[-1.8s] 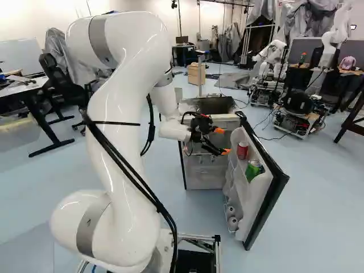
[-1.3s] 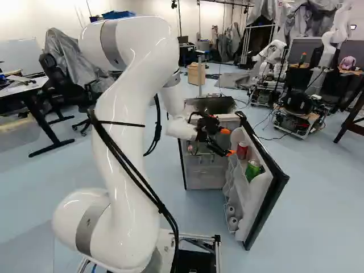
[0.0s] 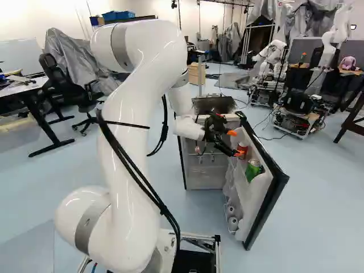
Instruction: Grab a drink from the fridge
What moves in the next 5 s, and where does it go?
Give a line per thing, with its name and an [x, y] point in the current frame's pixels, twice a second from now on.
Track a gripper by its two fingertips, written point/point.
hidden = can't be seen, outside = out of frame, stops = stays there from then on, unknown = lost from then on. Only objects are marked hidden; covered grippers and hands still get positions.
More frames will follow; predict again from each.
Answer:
gripper: [237, 134]/[244, 153] [237, 134]/[244, 153] [238, 134]/[245, 153] [237, 136]/[244, 155] [240, 136]/[246, 155] [240, 137]/[247, 156] [240, 138]/[247, 157] stops

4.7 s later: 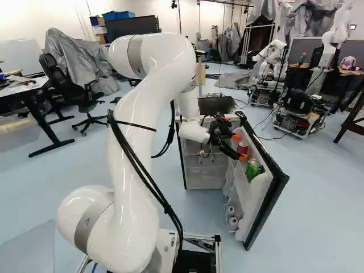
red soda can: [242, 150] [243, 150] [243, 151] [243, 150] [241, 146] [236, 141] [227, 134] [220, 131] [213, 129] [205, 128] [195, 127]
gripper: [241, 138]/[249, 156] [242, 141]/[248, 155] [243, 143]/[248, 153] [243, 144]/[248, 151] [241, 139]/[245, 147] [236, 134]/[241, 141] [228, 128]/[233, 133] [222, 126]/[227, 130] [215, 124]/[221, 128] [204, 123]/[212, 126] [192, 122]/[201, 125]

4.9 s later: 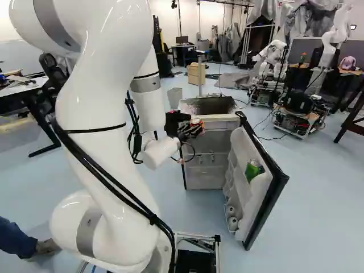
red soda can: [197, 127] [185, 126] [180, 125] [181, 125] [182, 125] [183, 124] [185, 118] [188, 113] [191, 111] [193, 110] [194, 109]
gripper: [195, 122]/[204, 125] [182, 122]/[192, 123] [176, 121]/[187, 122] [176, 121]/[187, 122] [177, 120]/[188, 121] [177, 119]/[189, 120] [180, 114]/[192, 115] [183, 109]/[194, 110] [185, 106]/[196, 107] [188, 105]/[199, 106] [189, 104]/[200, 105]

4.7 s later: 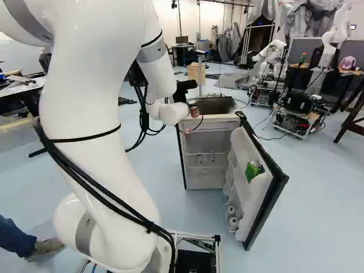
gripper: [189, 104]/[200, 105] [189, 104]/[200, 105] [189, 104]/[200, 106] [187, 105]/[203, 107] [183, 105]/[206, 108] [187, 106]/[212, 111] [197, 108]/[221, 114] [207, 110]/[231, 118] [218, 112]/[242, 122] [229, 114]/[252, 126] [239, 118]/[262, 135]

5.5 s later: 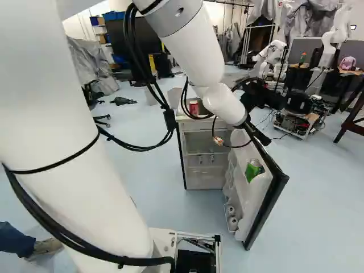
black mini fridge door: [253, 179] [253, 179] [253, 179] [253, 179] [253, 179] [252, 179] [251, 180] [244, 179] [233, 178] [223, 174] [219, 169]
gripper: [247, 122]/[269, 143] [255, 125]/[277, 148] [263, 129]/[286, 153] [269, 135]/[293, 161] [273, 141]/[297, 170] [271, 144]/[295, 174] [264, 145]/[287, 174] [255, 143]/[278, 172] [246, 141]/[268, 168] [236, 139]/[256, 163] [226, 137]/[247, 159]

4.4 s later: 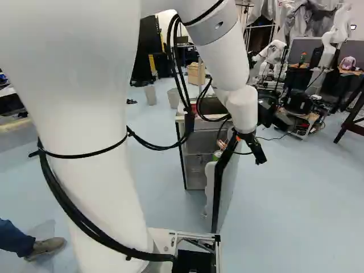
black mini fridge door: [224, 175] [220, 170] [216, 166] [212, 161] stops
gripper: [238, 139]/[258, 164] [228, 137]/[249, 159] [219, 135]/[239, 155] [209, 133]/[229, 151] [209, 134]/[230, 151] [209, 135]/[231, 151] [208, 138]/[232, 151] [206, 142]/[233, 151] [204, 145]/[234, 150] [201, 143]/[230, 147] [196, 139]/[225, 143]

